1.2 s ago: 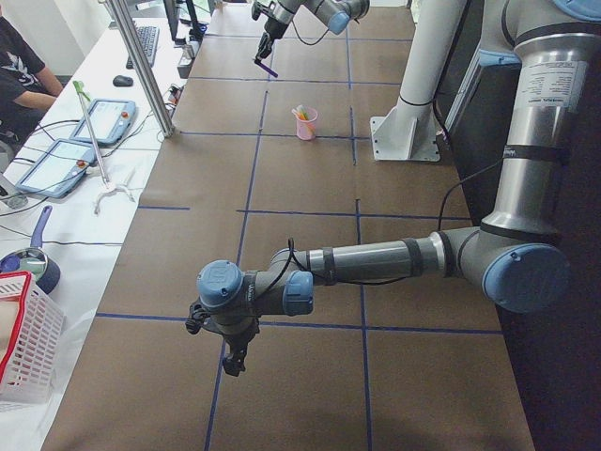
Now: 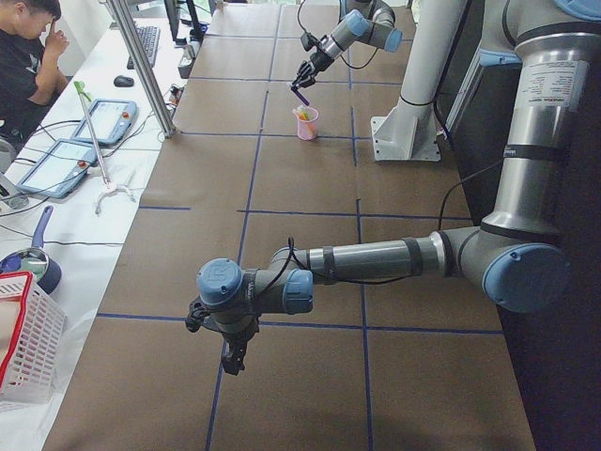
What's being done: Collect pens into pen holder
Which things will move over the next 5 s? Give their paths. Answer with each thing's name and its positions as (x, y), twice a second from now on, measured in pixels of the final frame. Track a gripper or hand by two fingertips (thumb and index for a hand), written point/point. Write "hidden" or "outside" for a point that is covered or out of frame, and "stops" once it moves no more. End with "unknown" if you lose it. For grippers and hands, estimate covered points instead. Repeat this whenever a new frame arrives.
purple pen: (300, 96) (306, 101) (307, 105) (307, 112) (306, 119) stops
human hand on the right: (64, 39)/(68, 42) (65, 41)/(69, 45) outside outside (68, 65)/(72, 70) (67, 61)/(71, 65) outside outside outside outside outside
robot's left gripper: (242, 367)/(256, 333) (243, 367)/(256, 333) (242, 368)/(256, 334) (242, 367)/(256, 333) (241, 366)/(255, 332) (241, 367)/(255, 333) (244, 364)/(257, 329) (252, 345)/(264, 311) (260, 345)/(271, 311) stops
robot's right gripper: (290, 91)/(290, 89) (298, 99)/(297, 96) (299, 103)/(298, 100) (297, 103)/(295, 93) (281, 90)/(278, 77) (266, 62)/(264, 50) (259, 28)/(255, 18) (262, 8)/(258, 0) (275, 8)/(272, 2) (283, 10)/(279, 3) (292, 5)/outside

